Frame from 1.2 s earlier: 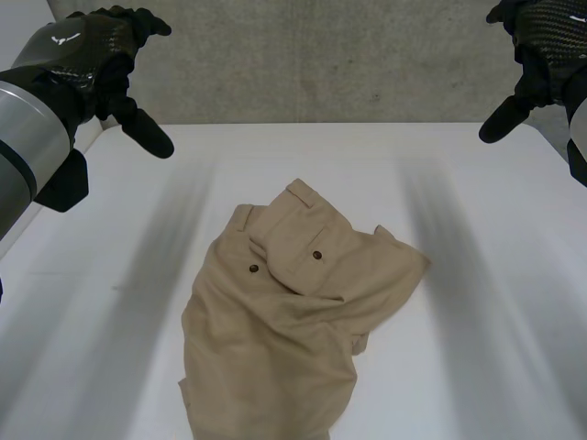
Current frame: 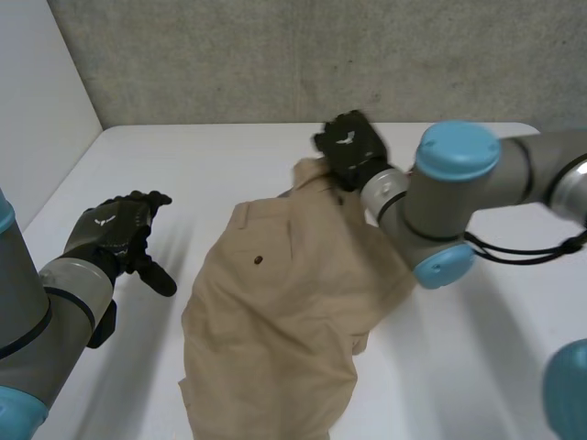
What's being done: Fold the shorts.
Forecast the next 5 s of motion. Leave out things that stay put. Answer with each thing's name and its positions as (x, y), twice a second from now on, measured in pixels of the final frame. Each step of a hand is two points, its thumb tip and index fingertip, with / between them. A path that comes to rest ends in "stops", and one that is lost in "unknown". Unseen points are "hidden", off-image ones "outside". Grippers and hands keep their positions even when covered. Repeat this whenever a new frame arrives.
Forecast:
khaki shorts: (287, 311) (301, 316) (315, 321) (328, 324) (341, 327) (347, 328) (349, 322) (358, 309) (370, 202) (311, 104) (294, 203)
left robot hand: (171, 291)/(168, 201) (182, 313)/(185, 226) (194, 336)/(201, 252) (205, 340)/(216, 265) (217, 332)/(228, 270) (215, 341)/(226, 281) (205, 350)/(216, 285) (210, 330)/(221, 274) (212, 168)/(222, 138) (182, 91)/(190, 67) (187, 283)/(205, 244)
right robot hand: (336, 181)/(318, 151) (372, 212)/(342, 167) (408, 242)/(365, 182) (434, 265)/(385, 203) (453, 285)/(404, 229) (423, 280)/(382, 231) (389, 242)/(363, 209) (402, 206)/(386, 187) (442, 93)/(426, 72) (429, 78)/(412, 44) (415, 250)/(394, 217)

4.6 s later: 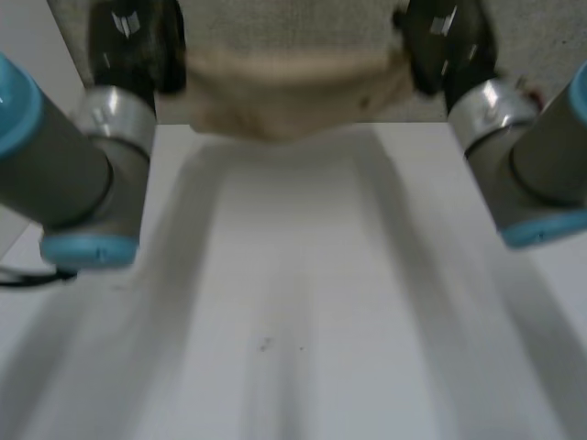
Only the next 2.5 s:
khaki shorts: (295, 92) (293, 231) (293, 256) (293, 281) (291, 286) (290, 286)
left robot hand: (176, 89)/(183, 66) (190, 332)/(210, 289) (202, 286)/(219, 252) (213, 241)/(228, 215) (196, 232)/(212, 203) (182, 232)/(199, 200)
right robot hand: (423, 88)/(405, 51) (414, 291)/(392, 258) (427, 316)/(400, 281) (439, 341)/(409, 304) (442, 346)/(411, 309) (442, 346)/(411, 309)

